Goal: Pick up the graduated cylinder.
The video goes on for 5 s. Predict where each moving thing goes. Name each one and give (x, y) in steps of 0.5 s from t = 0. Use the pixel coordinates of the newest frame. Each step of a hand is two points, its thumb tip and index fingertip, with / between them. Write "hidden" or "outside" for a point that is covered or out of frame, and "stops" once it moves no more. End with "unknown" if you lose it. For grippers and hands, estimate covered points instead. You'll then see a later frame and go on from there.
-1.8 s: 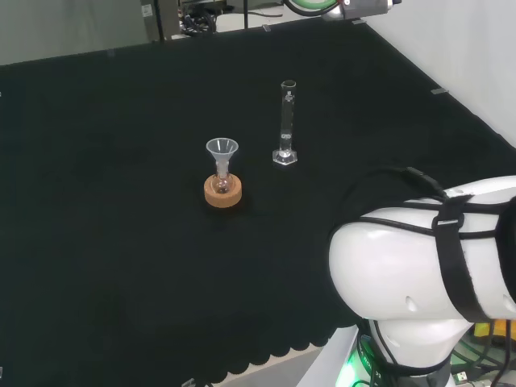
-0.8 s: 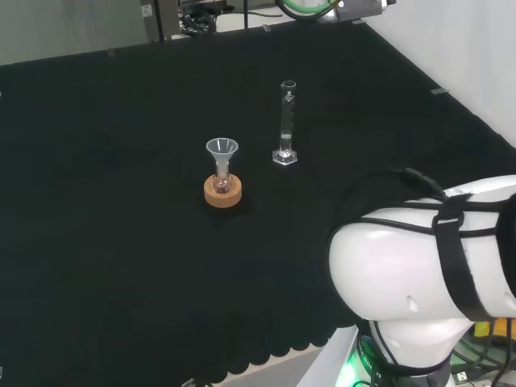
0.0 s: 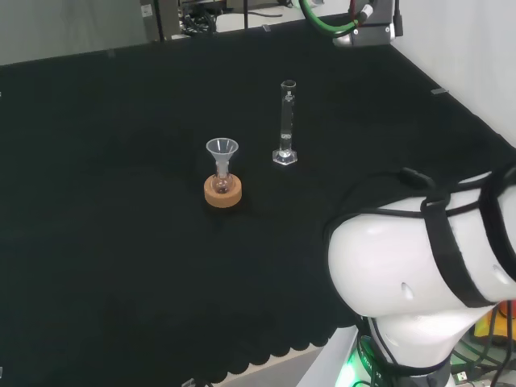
five-fingered robot hand: outside (285, 19)/(295, 0) (288, 39)/(291, 14) (298, 42)/(300, 15) (311, 24)/(314, 8) (315, 18)/(317, 3) (307, 48)/(302, 20) (304, 78)/(298, 53) (301, 94)/(291, 71) (298, 107)/(286, 84) (293, 118)/(283, 90)

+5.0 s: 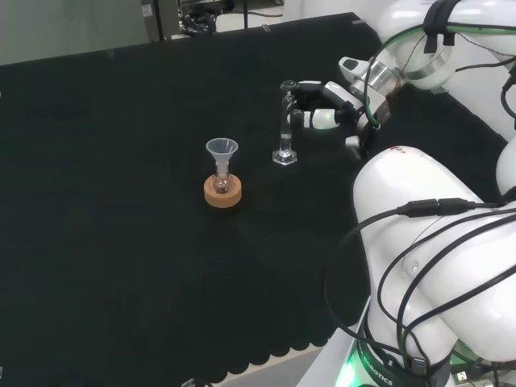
five-fingered robot hand: (293, 118)/(283, 90) (288, 123)/(277, 94) (286, 125)/(276, 98) (284, 126)/(275, 102) (283, 127)/(274, 105) (282, 128)/(273, 106) (283, 128)/(275, 106) (288, 126)/(279, 105) (288, 126)/(279, 104) (286, 126)/(278, 105) (285, 127)/(277, 110)

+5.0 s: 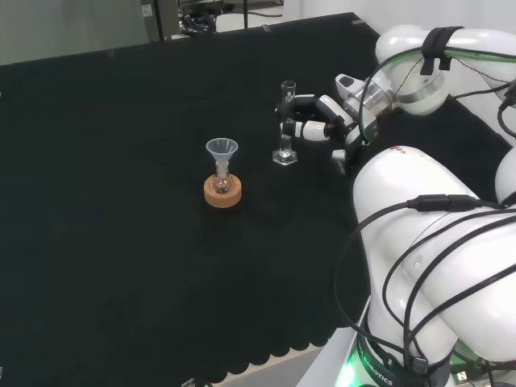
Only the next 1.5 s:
glass graduated cylinder: (286, 123) (287, 121) (290, 112) (295, 104)
five-fingered robot hand: (285, 127)/(277, 110) (285, 124)/(279, 108) (286, 116)/(282, 99) (290, 108)/(287, 91)

